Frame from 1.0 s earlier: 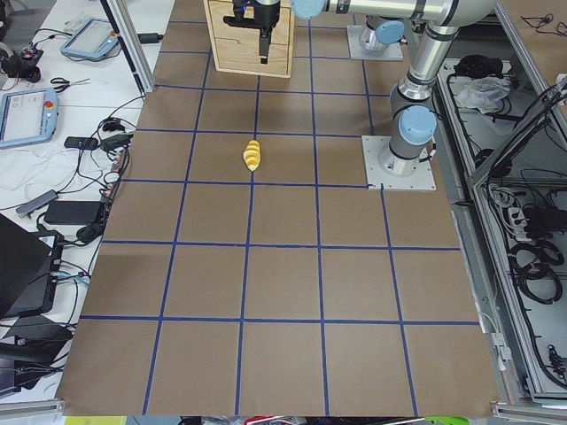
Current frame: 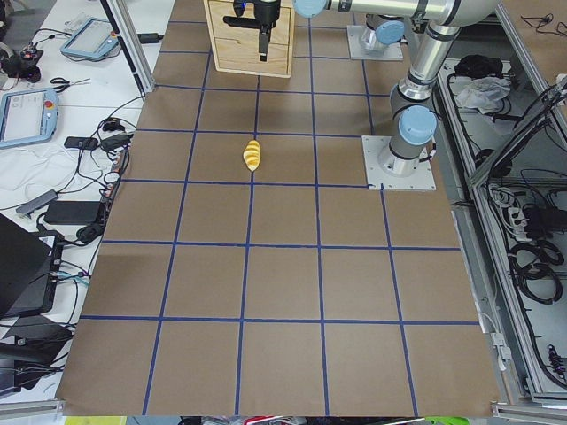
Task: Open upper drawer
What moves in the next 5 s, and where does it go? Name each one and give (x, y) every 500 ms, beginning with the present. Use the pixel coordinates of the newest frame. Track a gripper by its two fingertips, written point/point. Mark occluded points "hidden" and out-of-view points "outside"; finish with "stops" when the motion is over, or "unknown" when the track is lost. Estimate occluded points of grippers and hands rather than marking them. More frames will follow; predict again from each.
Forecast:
robot's left gripper: (263, 62)/(266, 45) (264, 63)/(266, 46) (256, 64)/(259, 45) (246, 55)/(245, 32) (246, 48)/(245, 26) (251, 47)/(248, 25) (251, 47)/(250, 24) (249, 49)/(249, 27) (248, 53)/(248, 32) (245, 57)/(248, 37) (240, 64)/(243, 44)

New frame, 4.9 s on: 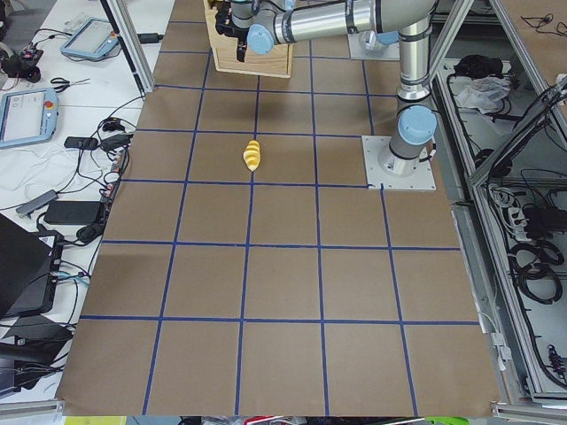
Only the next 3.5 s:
wooden drawer with black handle: (248, 28) (247, 31) (246, 35) (245, 37) stops
robot's left gripper: (241, 63)/(244, 43) (238, 67)/(241, 47) (237, 71)/(238, 50) (235, 74)/(237, 53) (235, 77)/(236, 55) (238, 73)/(238, 51) (249, 62)/(250, 41) (255, 65)/(257, 48)

